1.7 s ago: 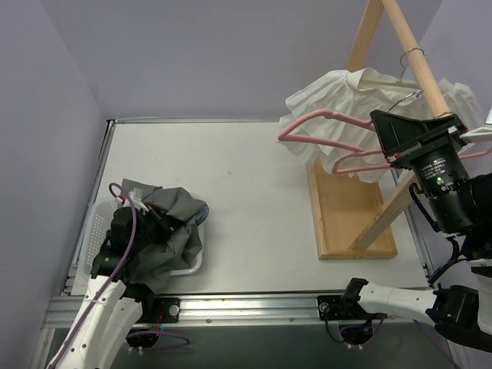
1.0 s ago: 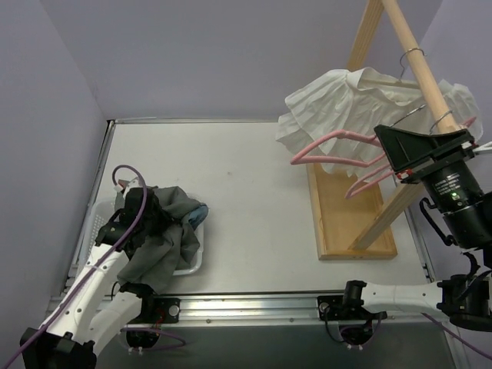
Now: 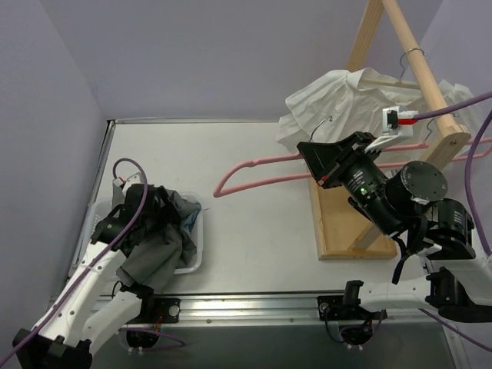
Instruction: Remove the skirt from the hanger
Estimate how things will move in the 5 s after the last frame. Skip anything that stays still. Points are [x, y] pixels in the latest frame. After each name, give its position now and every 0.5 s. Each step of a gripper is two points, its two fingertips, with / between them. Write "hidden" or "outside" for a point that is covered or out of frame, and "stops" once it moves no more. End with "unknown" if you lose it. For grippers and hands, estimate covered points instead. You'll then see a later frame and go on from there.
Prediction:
white pleated skirt: [375, 117] [378, 120] [378, 121] [378, 121] [379, 121] [378, 121] [379, 122] [382, 123] [384, 127] stops
pink hanger: [306, 168] [280, 175] [284, 175] [282, 175] [274, 166] [276, 145] [305, 155] [344, 159] [341, 154] [373, 160] [411, 157]
pink hanger: [421, 155] [423, 156] [426, 157] [423, 158] [421, 158] [421, 158] [420, 158] [431, 160] [438, 161] stops
robot's left gripper: [155, 224]/[178, 211] [145, 185]/[172, 178] [195, 136]/[210, 153] [214, 159]/[215, 181] [224, 164]/[225, 169] [220, 135]/[220, 135] [249, 139]/[249, 139] [293, 135]/[293, 136] [288, 133]/[289, 134] [318, 141]/[318, 141] [349, 137]/[349, 138]
robot's right gripper: [296, 142]/[296, 142] [276, 148]/[276, 148] [284, 149]/[284, 149] [283, 151]/[283, 151] [276, 146]/[276, 146] [277, 124]/[308, 126] [420, 96]/[420, 96] [383, 108]/[383, 108] [401, 112]/[401, 112] [408, 111]/[408, 111] [414, 110]/[414, 110]

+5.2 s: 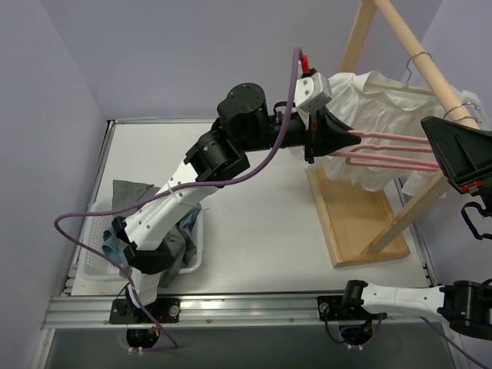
white pleated skirt: [387, 128] [385, 125] [385, 126] [382, 126] [383, 126] [383, 127] [389, 128] [384, 130] [369, 129] [390, 129] [388, 126]
pink hanger: [427, 153] [446, 161] [445, 160] [438, 161] [438, 162] [439, 158] [439, 156] [438, 161] [438, 162] [438, 158] [440, 158]
robot's left gripper: [361, 137]/[361, 138] [380, 148]/[380, 149] [370, 139]/[376, 158] [285, 54]/[300, 81] [309, 74]/[319, 97] [320, 73]/[328, 98] [342, 91]/[347, 117] [350, 112]/[355, 128] [359, 90]/[366, 114] [365, 111]/[365, 112] [363, 105]/[364, 106]
robot's right gripper: [416, 110]/[416, 110] [427, 110]/[427, 110] [429, 108]/[429, 108] [418, 103]/[418, 103] [375, 106]/[375, 106] [388, 108]/[388, 108] [383, 108]/[383, 108] [385, 114]/[385, 114] [395, 115]/[395, 115] stops

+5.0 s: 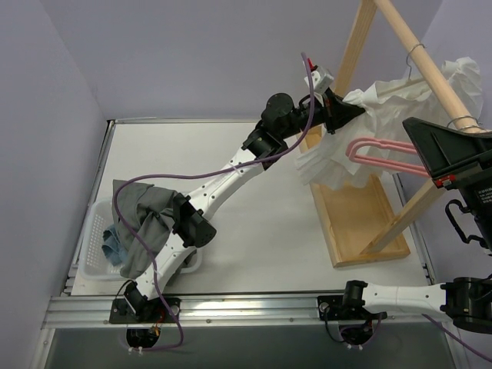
white pleated skirt: [388, 126] [381, 123] [377, 123] [342, 137] [284, 155] [256, 173] [228, 191] [222, 196] [226, 194] [237, 189] [249, 180]
cream hanger: [410, 88] [403, 81] [402, 80] [370, 94] [320, 121] [293, 136] [266, 151] [261, 154] [265, 153] [279, 145] [297, 136]
robot's left gripper: [363, 105]/[364, 106] [354, 95]/[355, 96] [351, 91]/[352, 92] [325, 99]/[326, 100] [273, 132]/[274, 133] [230, 161]/[231, 162] [221, 164]/[222, 165] [222, 161]/[223, 162] [227, 159]/[228, 160] [217, 163]/[226, 173] [207, 164]/[207, 164]
robot's right gripper: [397, 113]/[397, 113] [398, 112]/[398, 112] [406, 111]/[406, 111] [394, 115]/[397, 116] [340, 120]/[356, 122] [256, 123]/[273, 122] [267, 126]/[281, 126] [260, 131]/[272, 131] [261, 134]/[261, 134] [275, 124]/[275, 124] [291, 117]/[291, 117]

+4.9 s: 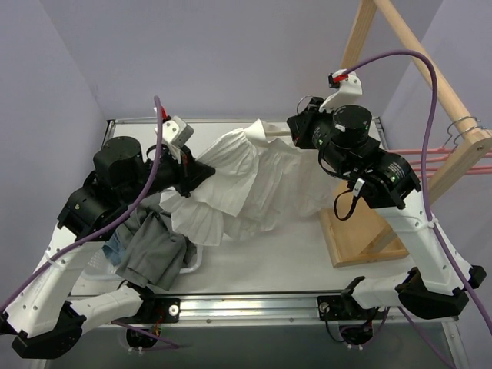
white pleated skirt: [250, 181] [242, 171] [230, 169] [219, 192] [141, 185] [72, 236] [124, 229] [156, 223] [195, 201] [118, 186] [139, 212]
cream hanger: [296, 137] [304, 134] [304, 119] [281, 94] [322, 89] [317, 96] [315, 98] [313, 103] [312, 106] [310, 109] [309, 111]
robot's left gripper: [214, 168]/[214, 168] [184, 153]/[184, 153] [193, 167]/[194, 167] [211, 157]/[212, 157] [107, 130]/[107, 130] [26, 163]/[26, 163] [120, 175]/[120, 176] [159, 169]/[159, 169] [170, 134]/[170, 134] [79, 136]/[79, 136] [122, 142]/[123, 142]
robot's right gripper: [290, 117]/[290, 117] [304, 114]/[304, 114] [316, 96]/[316, 96] [281, 79]/[281, 79] [314, 64]/[314, 64] [318, 74]/[318, 74] [316, 75]/[316, 75] [315, 80]/[315, 80] [317, 85]/[317, 85] [316, 87]/[316, 87] [314, 89]/[314, 89]

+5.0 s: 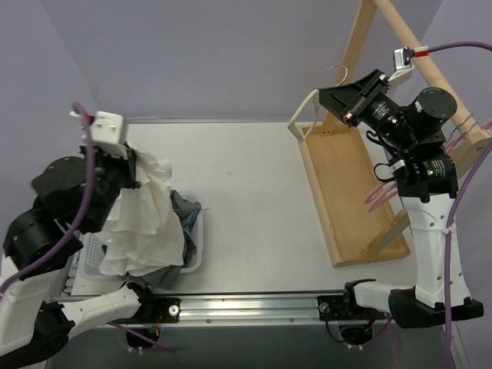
white pleated skirt: [141, 214] [155, 221] [162, 228] [162, 232] [160, 237] [164, 232] [164, 232] [161, 233] [161, 233] [161, 231] [159, 230]
cream hanger: [309, 111] [309, 115] [309, 116] [308, 119] [309, 124] [310, 126] [310, 126] [309, 126] stops
robot's left gripper: [136, 146]/[137, 146] [146, 180]/[146, 180] [158, 209]/[158, 209] [152, 221]/[152, 221] [161, 240]/[162, 239] [154, 229]/[165, 220] [143, 229]/[159, 216] [135, 212]/[150, 202] [187, 216]/[187, 216] [166, 228]/[166, 228] [152, 223]/[160, 216]
robot's right gripper: [314, 90]/[314, 90] [313, 94]/[313, 94] [312, 95]/[312, 95] [312, 98]/[312, 98] [313, 104]/[313, 104] [314, 105]/[314, 105] [314, 107]/[314, 107] [312, 108]/[312, 108] stops

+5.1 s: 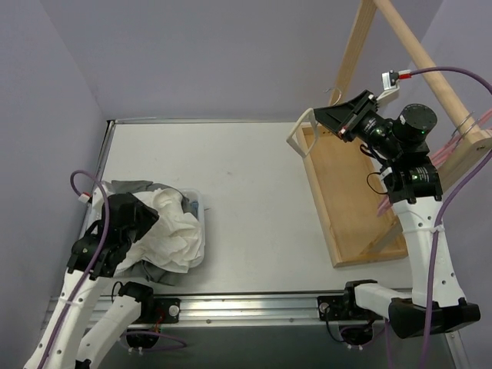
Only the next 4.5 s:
cream hanger: [307, 128] [296, 138] [284, 147] [278, 152] [275, 156] [271, 161] [258, 155] [294, 141] [327, 128] [350, 112]
pink hanger: [441, 156] [431, 146] [422, 136] [413, 131] [411, 131] [410, 135] [401, 145] [392, 161] [401, 153] [401, 141]
pink hanger: [445, 161] [437, 151] [428, 142] [423, 138] [420, 139] [416, 141] [404, 149] [396, 166] [404, 158] [407, 148]
wooden clothes rack: [387, 141] [379, 137] [370, 133] [365, 131] stops
robot's left gripper: [144, 222]/[156, 210] [160, 178]/[170, 173] [208, 144]/[228, 148] [225, 142]/[241, 152] [242, 147]/[257, 158] [252, 154]/[253, 155] [230, 153]/[231, 154] [252, 136]/[253, 136] [294, 125]/[294, 126] [306, 98]/[306, 98]
robot's right gripper: [311, 110]/[311, 110] [294, 117]/[294, 117] [286, 131]/[286, 131] [285, 133]/[285, 133] [282, 137]/[282, 137] [283, 139]/[283, 139] [278, 126]/[298, 130] [297, 107]/[310, 107] [439, 129]/[422, 98] [398, 111]/[389, 90]

